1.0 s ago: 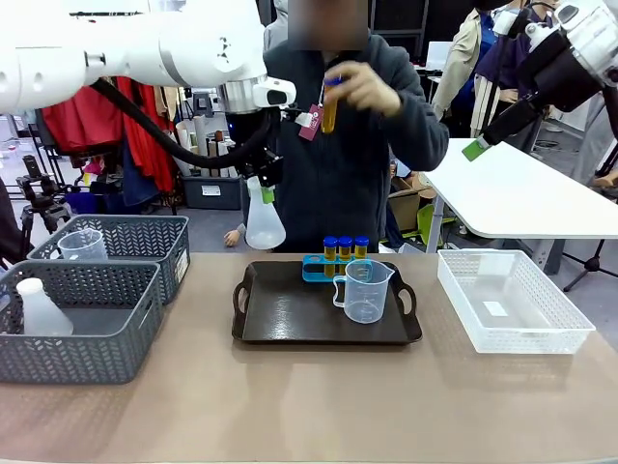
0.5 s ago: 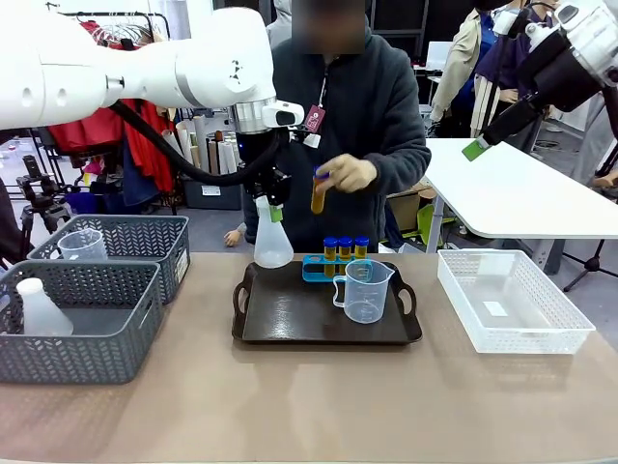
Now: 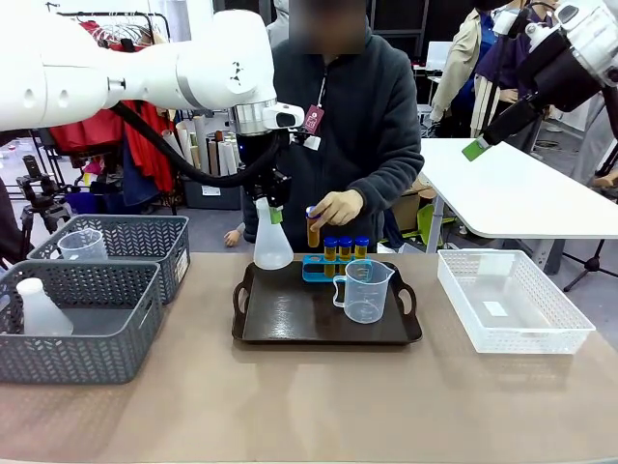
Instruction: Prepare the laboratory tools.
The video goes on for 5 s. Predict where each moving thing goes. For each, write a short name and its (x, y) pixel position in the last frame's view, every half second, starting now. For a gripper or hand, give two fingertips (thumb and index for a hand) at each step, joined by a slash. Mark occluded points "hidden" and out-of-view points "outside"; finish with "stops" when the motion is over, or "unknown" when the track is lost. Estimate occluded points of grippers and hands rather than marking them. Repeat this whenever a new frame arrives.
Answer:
translucent white conical flask: (271, 237) (264, 233) (258, 230) (265, 244) (283, 265) (295, 279) (296, 284) stops
blue-capped test tube with amber liquid: (313, 228) (314, 244) (315, 257) stops
hand on the right: (316, 215)/(309, 216) (313, 224)/(315, 233) (328, 211)/(342, 225) (406, 248)/(411, 257) (397, 250)/(402, 258) (387, 250)/(392, 259) (377, 250)/(383, 259) (371, 250)/(376, 259) stops
hand on the left: outside outside outside outside outside (278, 250)/(272, 259) (271, 251)/(265, 259) (263, 252)/(258, 261) (259, 254)/(254, 263) stops
robot's left gripper: (277, 223)/(266, 218) (274, 223)/(263, 218) (263, 216)/(252, 211) (272, 231)/(261, 225) (297, 259)/(287, 252) (304, 268)/(295, 260) (305, 273)/(296, 265) (305, 275)/(296, 266) (309, 273)/(292, 256) (310, 265)/(291, 248) (310, 266)/(292, 248)

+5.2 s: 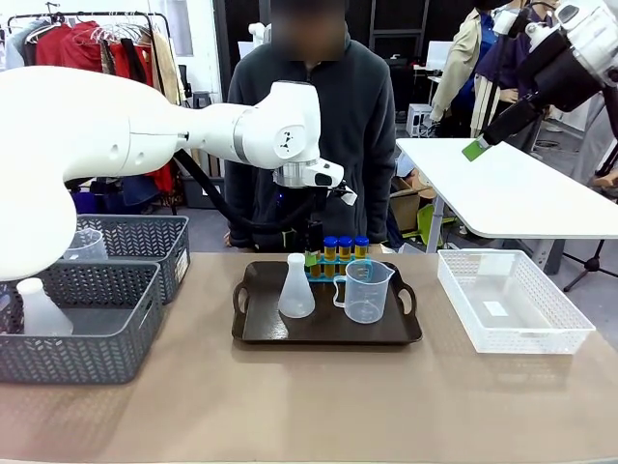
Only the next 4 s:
robot's left gripper: (310, 266)/(292, 248) (307, 256)/(289, 239) (297, 212)/(280, 201) (280, 170)/(266, 160) (262, 151)/(254, 141) (248, 149)/(242, 138) stops

